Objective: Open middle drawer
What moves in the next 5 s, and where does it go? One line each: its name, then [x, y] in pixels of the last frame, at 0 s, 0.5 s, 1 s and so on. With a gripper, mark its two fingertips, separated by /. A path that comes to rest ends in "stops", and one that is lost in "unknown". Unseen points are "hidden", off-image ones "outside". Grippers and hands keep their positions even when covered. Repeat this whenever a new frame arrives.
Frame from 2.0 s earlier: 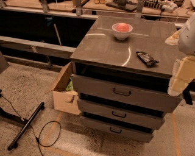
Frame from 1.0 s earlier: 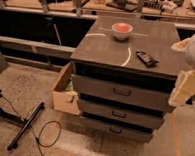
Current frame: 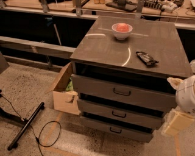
robot gripper: [168, 79]/[164, 134] [162, 87]/[159, 139] [158, 91]/[154, 142] [155, 98]/[151, 145] [154, 101]/[149, 145] [150, 108]/[146, 150] [145, 115]/[141, 154] [145, 113]/[141, 151] [144, 113]/[140, 150] [146, 112]/[142, 147] [146, 112]/[142, 144]

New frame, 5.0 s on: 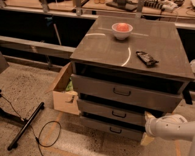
gray drawer with black handle: [120, 113] [120, 113] [120, 113] [120, 113] [119, 115] [119, 116] [119, 118] [118, 118] stops
robot gripper: [146, 112]/[142, 144] [143, 112]/[139, 143] [142, 112]/[138, 142] [140, 112]/[137, 133] [139, 114]/[136, 127] [138, 117]/[137, 125] [138, 119]/[136, 126] [138, 117]/[136, 127] [138, 114]/[136, 127] [140, 109]/[138, 128] [140, 111]/[139, 117]

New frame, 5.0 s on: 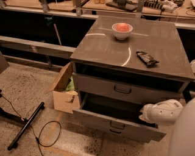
gray drawer with black handle: [118, 119] [118, 119] [118, 119] [118, 119] [118, 121] [117, 122] [117, 124] [116, 126] [115, 129] [115, 130] [114, 131]
robot gripper: [140, 111]/[139, 117] [140, 113]/[139, 116] [139, 116]/[138, 119] [137, 120]/[136, 122] [137, 124]/[136, 126] [137, 128]/[136, 130] [137, 132]/[136, 134] [138, 138]/[137, 140] [139, 144]/[138, 147] [141, 147]/[140, 150] [142, 150]/[142, 153]

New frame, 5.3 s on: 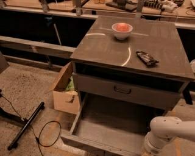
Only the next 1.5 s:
robot gripper: [143, 151]/[143, 155] [148, 145]/[148, 148] [153, 138]/[153, 142] [157, 134]/[156, 137]

